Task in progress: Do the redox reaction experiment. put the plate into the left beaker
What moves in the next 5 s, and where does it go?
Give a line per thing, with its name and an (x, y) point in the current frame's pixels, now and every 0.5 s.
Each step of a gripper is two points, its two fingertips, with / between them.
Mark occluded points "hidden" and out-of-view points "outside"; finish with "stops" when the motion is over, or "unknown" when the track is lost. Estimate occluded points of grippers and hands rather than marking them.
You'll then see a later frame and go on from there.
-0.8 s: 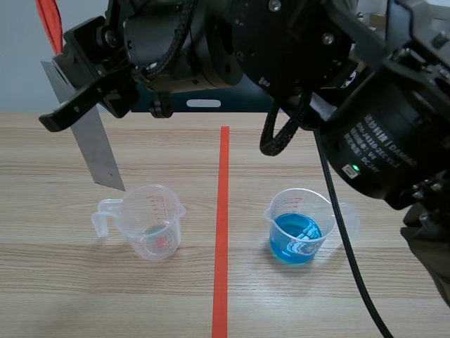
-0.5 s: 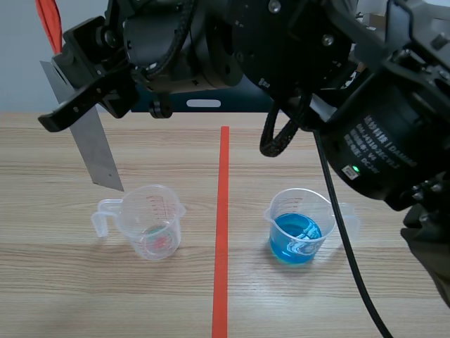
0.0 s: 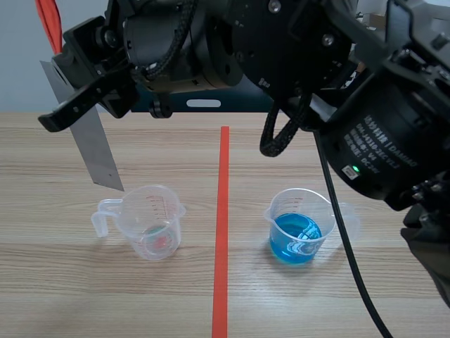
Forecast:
metal plate with red tag: (80, 117) (82, 115) (99, 132) (125, 159) (146, 186) (151, 194) (152, 196) (156, 196) (161, 195) stops
robot's right gripper: (67, 65)/(69, 64) (68, 64)/(70, 63) (88, 97)/(89, 96) (121, 121)/(123, 120) (142, 153)/(143, 153) (147, 163)/(148, 162) (145, 161)/(146, 161) (126, 200)/(163, 146) (121, 204)/(156, 148) (117, 209)/(153, 152) (116, 208)/(152, 151)

